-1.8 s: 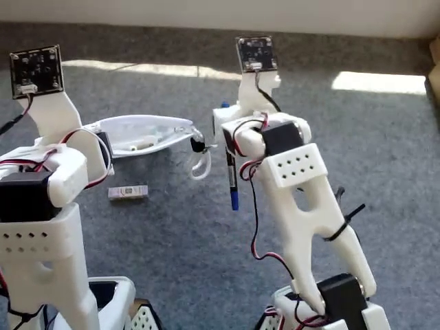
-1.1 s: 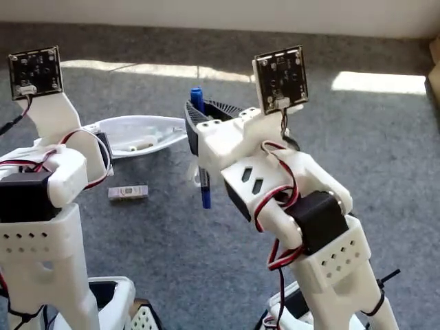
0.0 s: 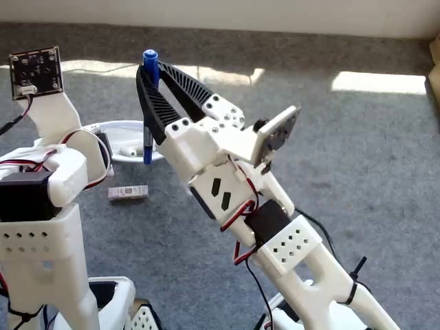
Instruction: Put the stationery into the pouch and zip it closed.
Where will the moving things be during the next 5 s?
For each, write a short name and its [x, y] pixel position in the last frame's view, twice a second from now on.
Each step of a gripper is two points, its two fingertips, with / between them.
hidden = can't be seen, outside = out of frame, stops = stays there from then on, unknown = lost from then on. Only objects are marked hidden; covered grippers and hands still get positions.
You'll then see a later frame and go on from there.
white mesh zipper pouch: [135, 140] [135, 138] [135, 138] [134, 138] [134, 138] [131, 138] [129, 138] [126, 139] [81, 139] [64, 143] [49, 146]
blue marker pen: [149, 109] [150, 98] [149, 104] [147, 114] [145, 124] [141, 135] [135, 144] [132, 146] hidden hidden hidden
left gripper: [100, 138]/[102, 142] [99, 138]/[101, 142] [98, 138]/[100, 142] [97, 138]/[99, 142] [96, 138]/[98, 142] [94, 138]/[96, 142] [91, 139]/[93, 143] [89, 141]/[91, 145] [44, 148]/[47, 152] [28, 156]/[31, 159] [15, 162]/[18, 165]
right gripper: [141, 66]/[157, 62] [145, 60]/[164, 55] [148, 71]/[167, 67] [151, 86]/[169, 84] [153, 101]/[171, 100] [145, 125]/[166, 116] [137, 150]/[162, 131] [148, 164]/[172, 146] [131, 198]/[153, 177] [125, 204]/[144, 181] [121, 208]/[136, 183]

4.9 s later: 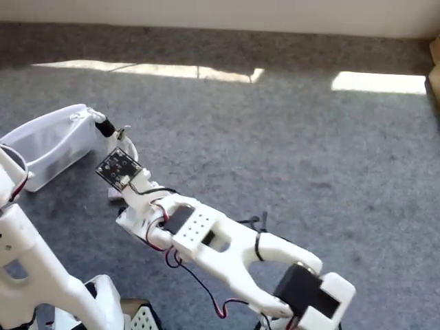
white mesh zipper pouch: [49, 146] [48, 146] [47, 146] [47, 146] [48, 146] [81, 136] [135, 130] [148, 135] [137, 138] stops
blue marker pen: hidden hidden hidden hidden hidden hidden [126, 142] hidden hidden hidden [142, 148]
eraser in lilac sleeve: [128, 192] [128, 192] [128, 192] hidden [140, 191] [186, 199] [230, 205] [250, 214] [252, 219] [250, 221] [250, 223]
left gripper: [15, 162]/[18, 165] [14, 163]/[17, 166] [14, 163]/[16, 166] [14, 163]/[16, 167] [15, 163]/[17, 167] [45, 146]/[48, 150] [98, 132]/[100, 136] [110, 133]/[111, 137] [97, 138]/[99, 142] [97, 141]/[99, 145] [97, 142]/[99, 146]
right gripper: [121, 208]/[137, 184] [119, 205]/[132, 181] [122, 197]/[135, 178] [126, 191]/[136, 179] [133, 194]/[143, 185] [178, 199]/[188, 192] [222, 203]/[233, 197] [241, 211]/[253, 206] [243, 215]/[255, 210] [241, 217]/[253, 211] [241, 219]/[252, 213]

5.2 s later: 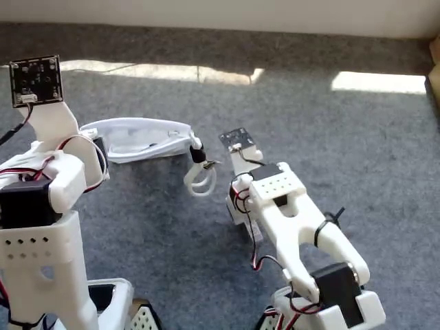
eraser in lilac sleeve: [250, 223] hidden [175, 173] [148, 137] [142, 120] [143, 110] [143, 119] [139, 139] [136, 138] stops
right gripper: [241, 219]/[252, 214] [215, 203]/[228, 196] [169, 176]/[184, 166] [130, 133]/[148, 122] [126, 115]/[145, 105] [131, 105]/[148, 96] [131, 112]/[149, 103] [133, 122]/[155, 105] [174, 109]/[199, 96] [200, 147]/[225, 137] [180, 157]/[201, 144]

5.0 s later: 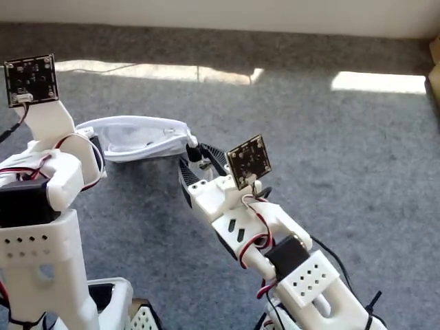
white mesh zipper pouch: [134, 139] [134, 139] [134, 139] [134, 139] [134, 139] [134, 140] [136, 148] [152, 149] [188, 142] [237, 152] [257, 155]
blue marker pen: [140, 146] [140, 146] [140, 146] [140, 146] [140, 146] [141, 148] [138, 155] [149, 151] [183, 148] [231, 148] [252, 146]
eraser in lilac sleeve: [136, 137] [136, 137] [136, 137] [136, 137] [136, 137] [136, 138] hidden hidden hidden [248, 126] [250, 124]
left gripper: [93, 141]/[96, 145] [93, 141]/[96, 145] [93, 141]/[96, 145] [93, 141]/[96, 145] [93, 141]/[96, 145] [93, 141]/[96, 145] [100, 138]/[102, 142] [130, 128]/[132, 131] [193, 125]/[195, 129] [238, 136]/[239, 139] [217, 142]/[230, 159]
right gripper: [180, 157]/[201, 144] [175, 154]/[197, 142] [186, 147]/[207, 136] [186, 148]/[206, 135] [181, 152]/[194, 143] [183, 155]/[195, 149] [180, 171]/[193, 166] [183, 196]/[194, 191] [194, 209]/[206, 202] [204, 205]/[216, 198] [217, 198]/[228, 191]

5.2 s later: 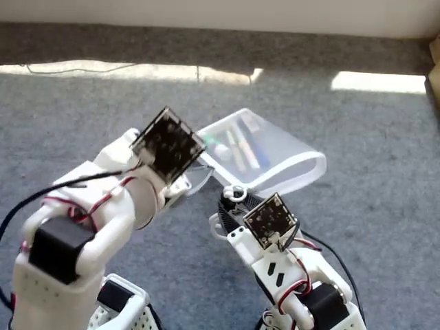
white mesh zipper pouch: [257, 153] [252, 155] [252, 154] [253, 154] [253, 154] [242, 155] [232, 155] [221, 156] [212, 146] stops
blue marker pen: [253, 144] [250, 144] [250, 145] [251, 145] [252, 145] [241, 147] [230, 149] [219, 151] hidden hidden hidden
eraser in lilac sleeve: [251, 123] [250, 124] [250, 125] [250, 125] [250, 125] [240, 127] [231, 129] [221, 131] hidden hidden hidden
left gripper: [192, 143]/[214, 169] [192, 172]/[221, 210] [208, 174]/[226, 210] [223, 176]/[232, 210] [239, 179]/[238, 210] [225, 179]/[226, 203] [212, 180]/[214, 195] [198, 181]/[202, 188] [190, 172]/[197, 180] stops
right gripper: [222, 195]/[234, 188] [232, 204]/[243, 197] [232, 206]/[245, 199] [232, 207]/[246, 201] [232, 208]/[247, 204] [246, 198]/[258, 195] [260, 188]/[269, 186] [274, 178]/[280, 177] [219, 221]/[241, 195] [208, 219]/[228, 195] [196, 218]/[215, 196]

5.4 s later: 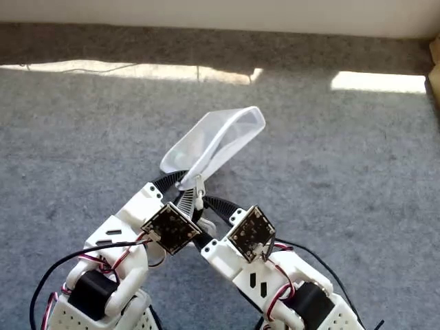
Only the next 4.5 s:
white mesh zipper pouch: [212, 146] [211, 145] [212, 146] [211, 149] [210, 151] [211, 152] [208, 146] [205, 155] [203, 159] [201, 157]
left gripper: [189, 171]/[195, 179] [189, 171]/[195, 179] [190, 172]/[196, 180] [192, 173]/[198, 182] [191, 174]/[201, 187] [188, 168]/[206, 190] [195, 171]/[201, 179] [192, 180]/[197, 188] [186, 180]/[192, 189] [175, 173]/[181, 181]
right gripper: [187, 217]/[204, 197] [192, 210]/[206, 192] [211, 190]/[225, 176] [229, 181]/[244, 165] [238, 176]/[254, 160] [233, 179]/[249, 163] [234, 177]/[250, 162] [258, 159]/[276, 144] [285, 146]/[304, 134] [289, 148]/[312, 139]

